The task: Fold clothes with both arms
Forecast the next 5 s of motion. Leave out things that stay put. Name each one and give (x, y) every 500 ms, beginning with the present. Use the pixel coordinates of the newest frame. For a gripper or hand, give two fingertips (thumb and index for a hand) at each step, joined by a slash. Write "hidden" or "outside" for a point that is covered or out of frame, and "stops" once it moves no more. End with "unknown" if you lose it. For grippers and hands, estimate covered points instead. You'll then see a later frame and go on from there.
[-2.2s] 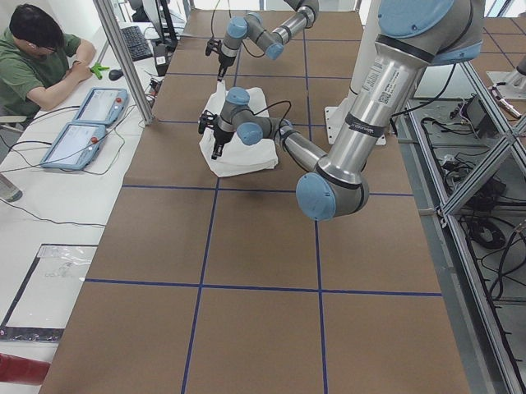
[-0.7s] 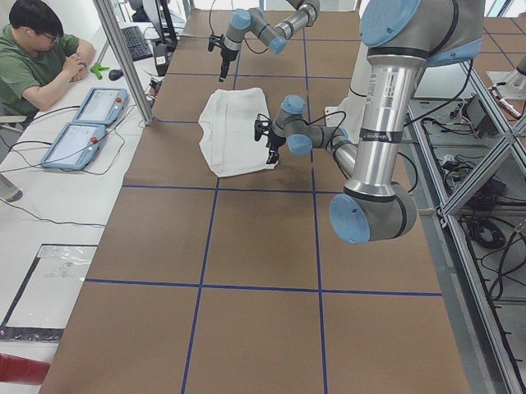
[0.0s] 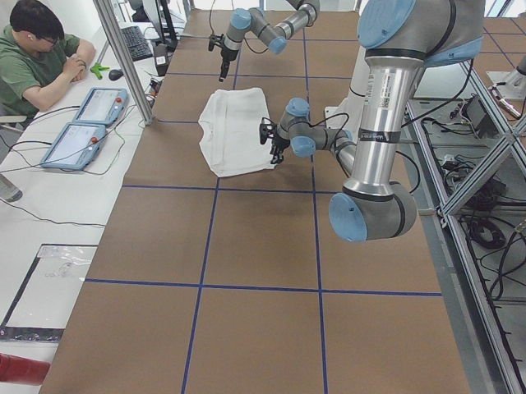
white shirt: (237, 132) (237, 132) (237, 132) (235, 135) (227, 144) (215, 152) (204, 160) (197, 165) stops
hand on the right: (73, 59)/(69, 63) (73, 59)/(69, 63) (73, 59)/(69, 63) (73, 60)/(69, 64) (74, 61)/(71, 67) (75, 65)/(72, 71) (77, 69)/(73, 76) stops
robot's left gripper: (272, 164)/(271, 154) (275, 162)/(274, 155) (275, 159)/(275, 159) (269, 166)/(269, 166) (224, 187)/(224, 187) (164, 195)/(164, 194) (147, 187)/(147, 187) (154, 186)/(164, 172) (156, 184)/(167, 169) stops
robot's right gripper: (221, 82)/(222, 70) (221, 82)/(222, 70) (221, 82)/(223, 70) (221, 82)/(223, 70) (222, 83)/(223, 71) (221, 83)/(223, 72) (223, 86)/(225, 75) (222, 105)/(228, 94) (226, 126)/(232, 116) (229, 134)/(234, 125) (232, 135)/(236, 127)

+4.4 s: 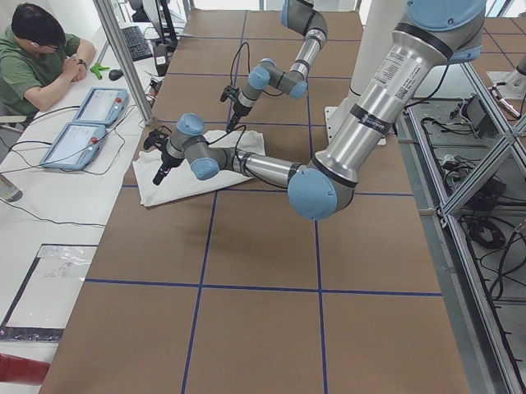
white shirt: (197, 165) (197, 165) (197, 165) (197, 165) (197, 165) (198, 164) (206, 158) (230, 138) (244, 131) stops
robot's right gripper: (228, 132)/(233, 123) (232, 135)/(235, 126) (233, 135)/(236, 128) (234, 136)/(237, 128) (236, 136)/(238, 130) (237, 134)/(237, 132) (237, 125)/(237, 125) (255, 103)/(255, 103) (278, 105)/(278, 104) (279, 107)/(280, 103) (253, 107)/(257, 94)

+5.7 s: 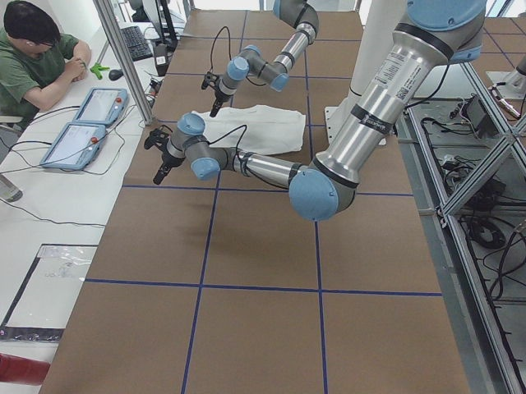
robot's right gripper: (208, 116)/(214, 103) (201, 115)/(207, 101) (199, 116)/(205, 102) (205, 122)/(210, 109) (207, 122)/(212, 108) (209, 119)/(213, 104) (207, 107)/(209, 91) (210, 96)/(210, 80) (218, 106)/(220, 91) (240, 125)/(241, 111) (251, 126)/(251, 115)

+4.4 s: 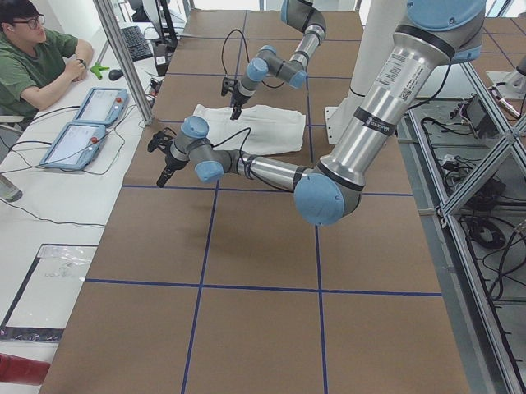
robot's left gripper: (160, 185)/(171, 170) (160, 185)/(171, 170) (160, 186)/(171, 170) (160, 186)/(171, 171) (161, 186)/(172, 170) (161, 185)/(172, 170) (162, 185)/(172, 170) (165, 180)/(176, 164) (197, 160)/(205, 142) (252, 139)/(254, 120) (279, 145)/(276, 126)
robot's right gripper: (234, 121)/(235, 107) (248, 126)/(248, 115) (254, 126)/(253, 115) (255, 123)/(255, 118) (260, 118)/(260, 117) (261, 115)/(261, 115) (262, 104)/(262, 103) (263, 104)/(261, 92) (268, 94)/(267, 84) (276, 88)/(277, 81) (278, 87)/(280, 80)

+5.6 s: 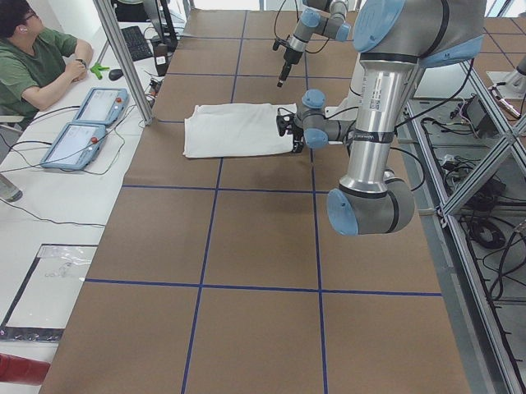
hand on the left: (80, 61)/(85, 67) (81, 64)/(86, 69) (82, 67)/(87, 71) (83, 70)/(88, 74) (84, 73)/(89, 78) (84, 74)/(89, 79) (84, 74)/(89, 79) (84, 75)/(89, 80) (84, 75)/(89, 80) (87, 74)/(92, 79) (91, 73)/(96, 77)
hand on the right: (77, 71)/(73, 80) (74, 68)/(74, 72) (70, 65)/(74, 64) (61, 69)/(67, 67) (47, 79)/(54, 77) (42, 82)/(49, 81) (42, 82)/(49, 82) (42, 82)/(48, 82) (41, 82)/(48, 82) (41, 83)/(47, 84) (40, 85)/(45, 86)
robot's left gripper: (293, 152)/(289, 136) (298, 153)/(295, 138) (299, 151)/(297, 141) (298, 145)/(298, 144) (297, 144)/(297, 143) (297, 143)/(297, 143) (297, 143)/(296, 142) stops
robot's right gripper: (279, 87)/(280, 81) (279, 88)/(281, 81) (281, 89)/(282, 82) (285, 93)/(287, 87) (291, 102)/(298, 97) (293, 112)/(301, 106) (296, 117)/(303, 111) (297, 118)/(305, 113) (298, 118)/(304, 114) (297, 118)/(302, 115) (296, 116)/(296, 116)

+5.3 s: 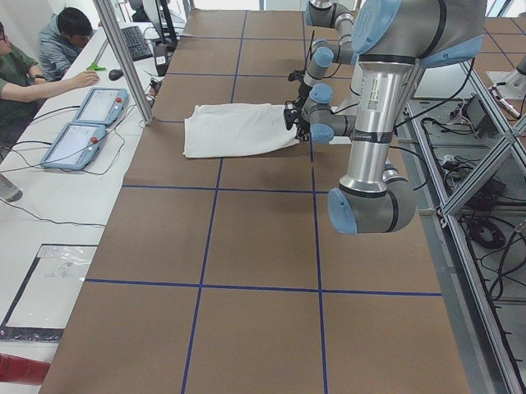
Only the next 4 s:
hand on the left: (94, 72)/(99, 76) (69, 60)/(73, 61) (45, 49)/(48, 46) (27, 41)/(29, 34) (26, 42)/(27, 34) (26, 44)/(25, 34) stops
robot's left gripper: (297, 138)/(297, 137) (296, 138)/(296, 137) (296, 138)/(296, 137) (296, 138)/(296, 138) (296, 138)/(296, 137) (297, 135)/(296, 134) (308, 113)/(307, 112) (300, 104)/(300, 103) (260, 113)/(260, 113)
robot's right gripper: (295, 115)/(295, 115) (292, 116)/(296, 113) (291, 117)/(297, 113) (292, 118)/(298, 113) (294, 116)/(295, 116) (293, 112)/(293, 112) (300, 85)/(300, 85) (296, 82)/(296, 81) (270, 81)/(270, 81)

